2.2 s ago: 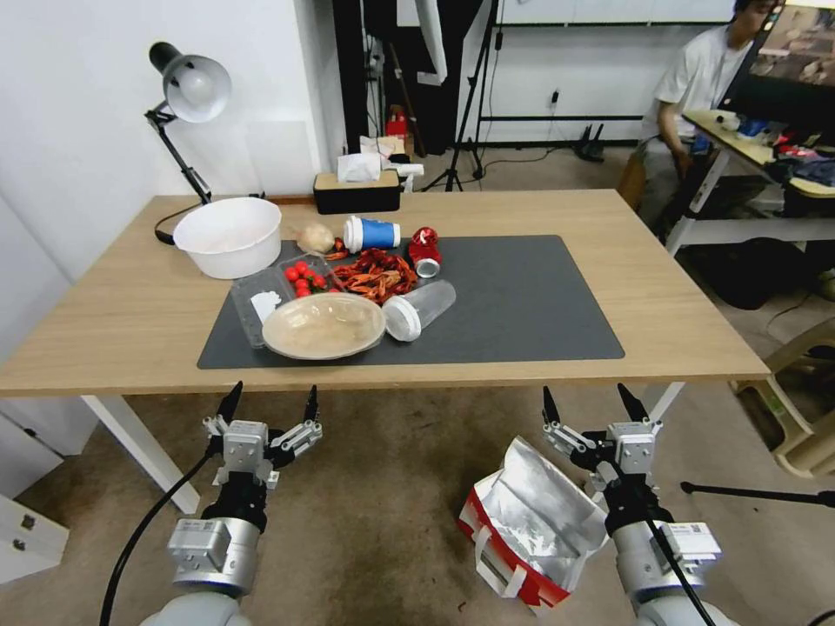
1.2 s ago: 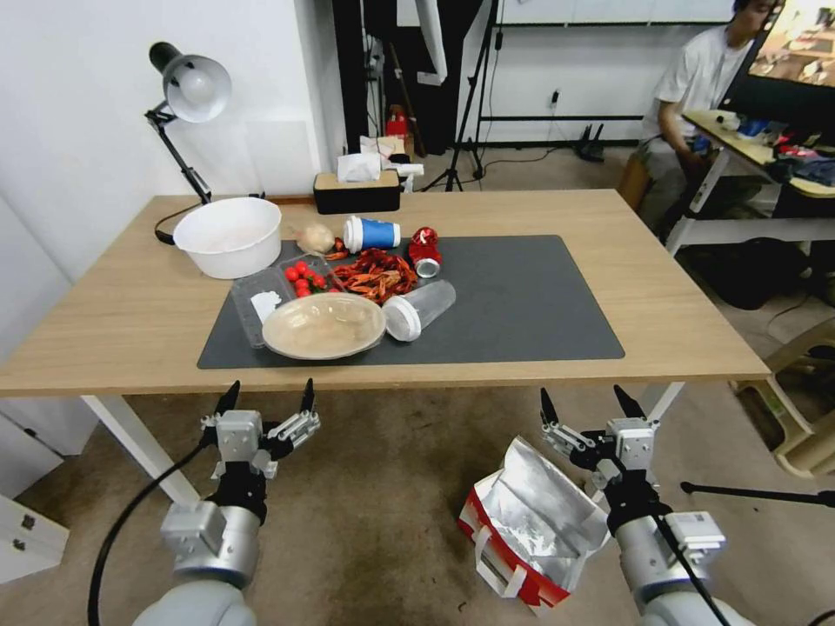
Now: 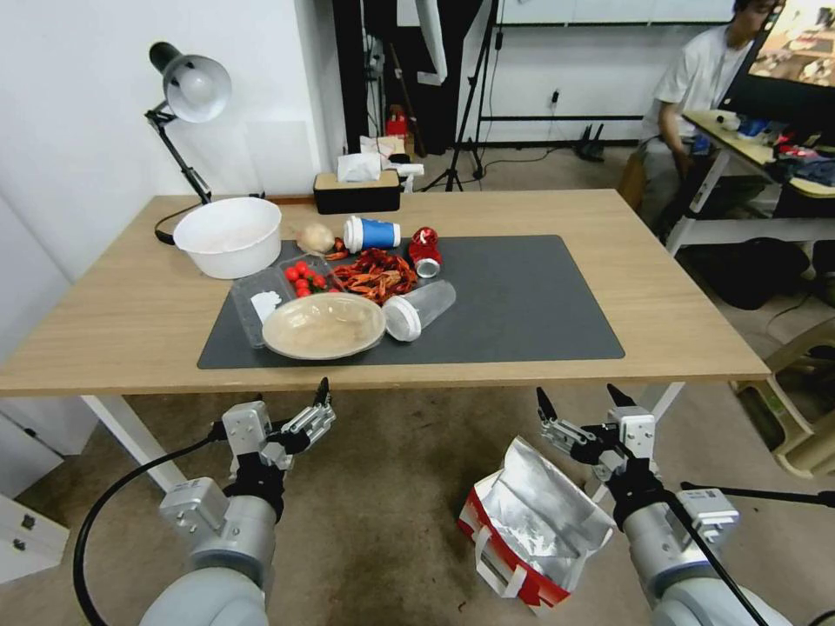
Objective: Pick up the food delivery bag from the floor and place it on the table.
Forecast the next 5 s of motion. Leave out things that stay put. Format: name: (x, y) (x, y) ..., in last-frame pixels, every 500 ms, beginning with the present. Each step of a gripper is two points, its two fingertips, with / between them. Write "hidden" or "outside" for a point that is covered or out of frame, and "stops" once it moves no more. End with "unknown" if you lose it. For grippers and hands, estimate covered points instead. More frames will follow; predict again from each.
red and white food delivery bag: (532, 527) (532, 527) (533, 525) (535, 523) (536, 520) (538, 517) (539, 514) (541, 513) (543, 510) (546, 507) (548, 504)

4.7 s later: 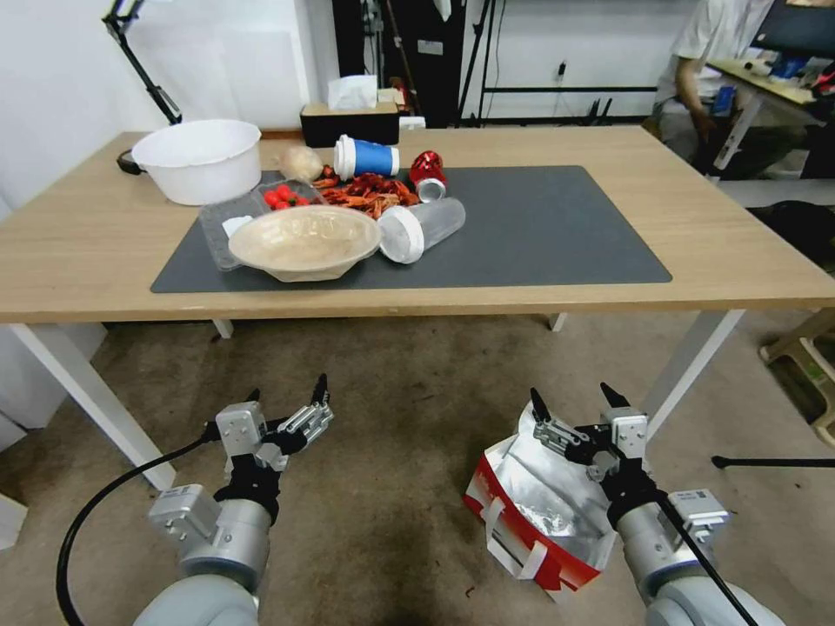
red and white food delivery bag: (547, 506) (549, 502) (552, 499) (555, 495) (559, 491) (563, 487) (566, 483) (570, 479) (574, 475) stops
robot's right gripper: (602, 385)/(534, 390) (601, 385)/(533, 391) (599, 387)/(532, 392) (597, 387)/(531, 392) (600, 386)/(533, 392) (601, 385)/(533, 391) (603, 384)/(535, 391) (603, 386)/(535, 392) (605, 386)/(536, 393) (605, 386)/(537, 393) (596, 365)/(536, 379)

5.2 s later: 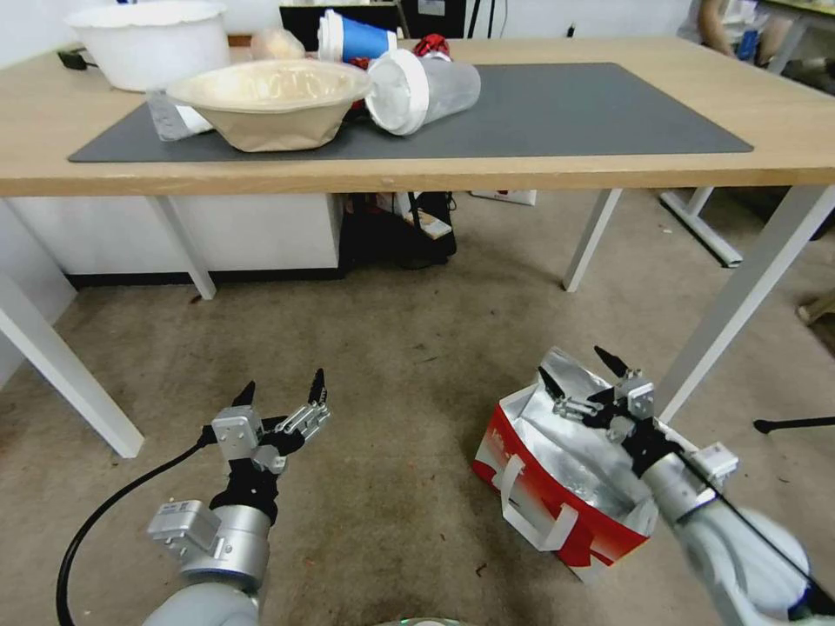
red and white food delivery bag: (577, 469) (577, 469) (577, 469) (576, 471) (573, 472) (568, 472) (564, 491) (553, 500) (540, 505) stops
robot's left gripper: (257, 382)/(322, 370) (252, 385)/(317, 371) (246, 389)/(310, 373) (239, 388)/(303, 371) (236, 386)/(301, 369) (227, 382)/(293, 364) (226, 374)/(293, 357) (218, 370)/(287, 351) stops
robot's right gripper: (595, 349)/(541, 369) (600, 336)/(561, 365) (576, 349)/(546, 380) (560, 362)/(540, 384) (554, 375)/(549, 380) (544, 367)/(544, 367) (529, 349)/(529, 349) (515, 348)/(515, 348) (502, 359)/(502, 359) stops

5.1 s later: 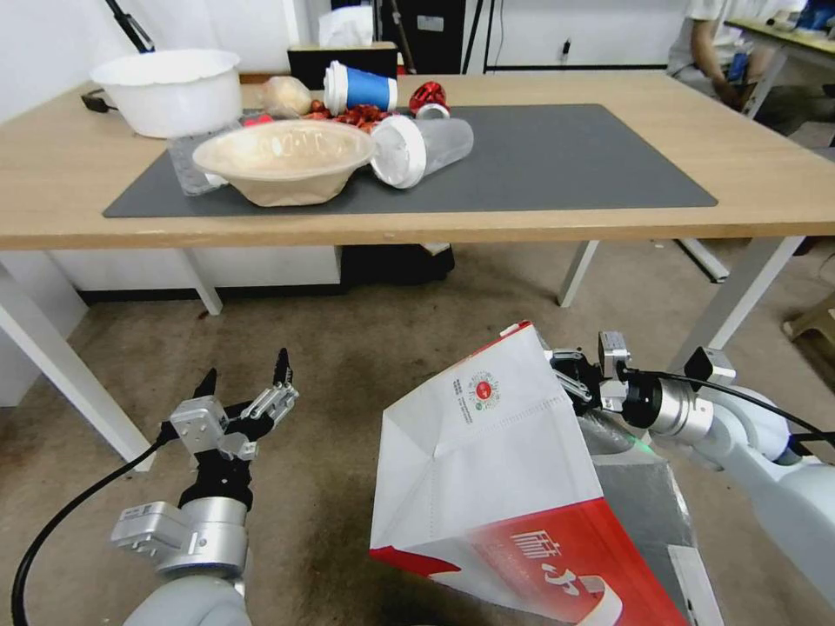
red and white food delivery bag: (534, 506) (532, 509) (531, 517) (530, 521) stops

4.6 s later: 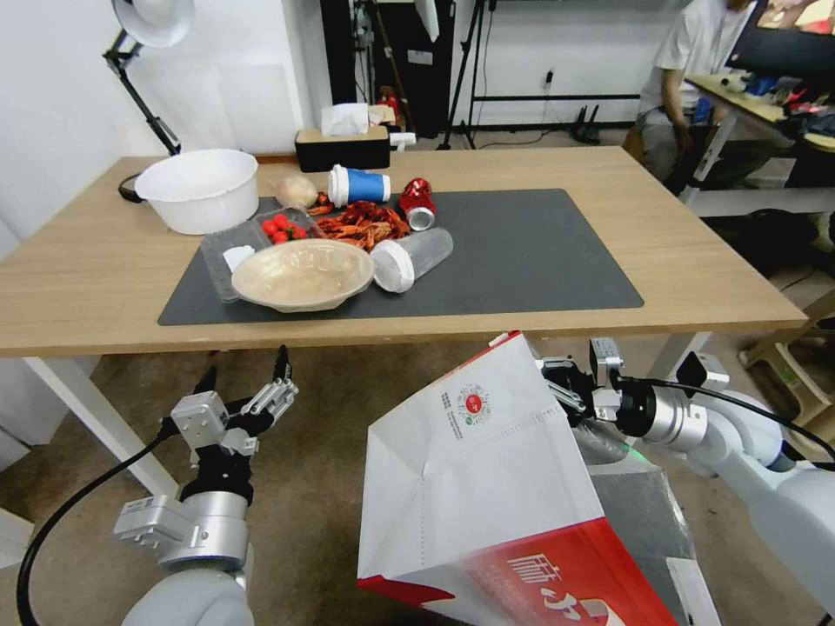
red and white food delivery bag: (526, 522) (524, 522) (526, 520) (526, 519) (525, 519) (524, 519) (535, 436) (548, 331) (553, 262) (569, 247) (575, 244)
robot's left gripper: (218, 366)/(285, 346) (216, 366)/(284, 346) (217, 366)/(284, 346) (217, 366)/(285, 346) (217, 366)/(285, 346) (212, 366)/(280, 346) (211, 364)/(280, 346) (208, 362)/(277, 343) (200, 362)/(271, 343) stops
robot's right gripper: (485, 370)/(485, 370) (483, 369)/(483, 369) (485, 368)/(485, 368) (485, 367)/(485, 368) (484, 367)/(484, 368) (483, 366)/(483, 367) (491, 354)/(491, 355) (594, 152)/(594, 152) (626, 108)/(626, 108) (652, 130)/(651, 129) (661, 146)/(660, 146)

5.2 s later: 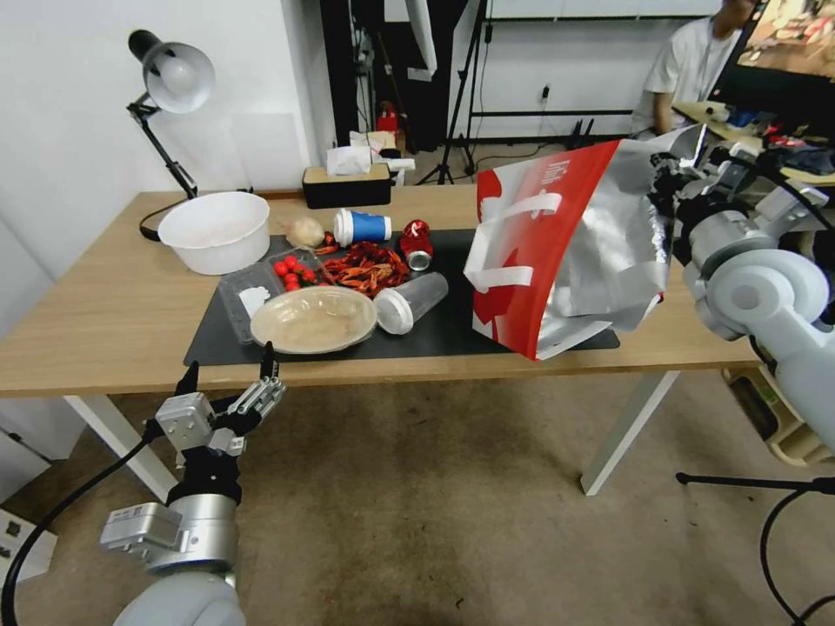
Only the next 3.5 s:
red and white food delivery bag: (574, 243) (548, 222) (528, 216) stops
robot's left gripper: (200, 362)/(271, 342) (199, 361)/(270, 342) (196, 360)/(268, 341) (197, 348)/(270, 332) (190, 354)/(268, 346) (214, 374)/(287, 374) (217, 388)/(287, 389) (199, 389)/(271, 387)
robot's right gripper: (658, 148)/(656, 147) (666, 144)/(635, 133) (677, 143)/(621, 131) (644, 186)/(585, 190) (620, 261)/(557, 277) (609, 353)/(549, 359) (600, 378)/(542, 381) (596, 365)/(538, 371)

